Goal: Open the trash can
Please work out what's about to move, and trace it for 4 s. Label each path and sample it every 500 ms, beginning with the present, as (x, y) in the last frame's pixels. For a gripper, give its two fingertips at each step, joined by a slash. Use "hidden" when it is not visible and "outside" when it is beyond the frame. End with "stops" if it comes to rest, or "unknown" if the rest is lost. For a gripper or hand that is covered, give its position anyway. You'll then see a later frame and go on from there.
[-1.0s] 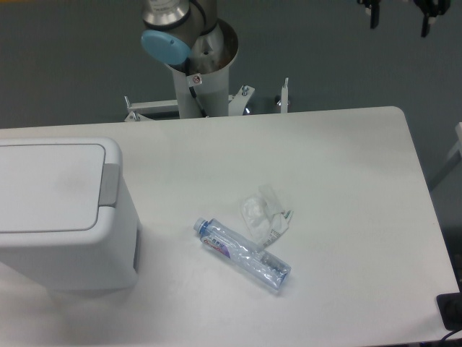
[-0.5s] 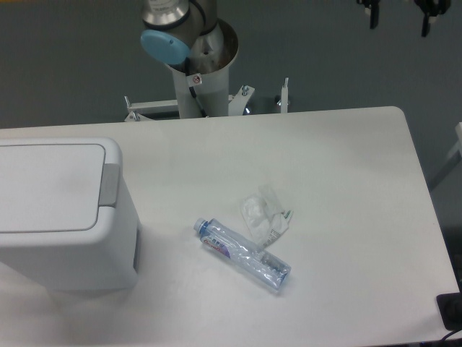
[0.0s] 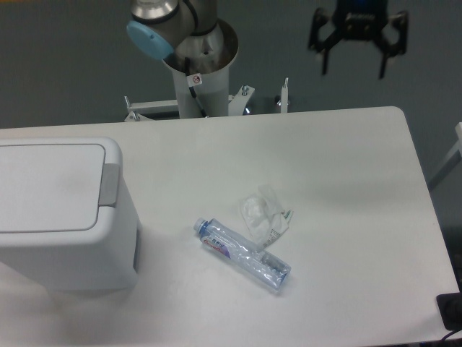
white trash can lid: (48, 188) (48, 188) (48, 188) (48, 188) (48, 188) (32, 173) (19, 159) hidden hidden
gripper: (382, 73)/(330, 70) (292, 136)/(241, 135) (216, 188)/(162, 183) (184, 199)/(129, 194) (171, 202)/(116, 197) (168, 203)/(114, 198) (168, 203)/(114, 198) (192, 196)/(131, 191) (321, 157)/(261, 169)

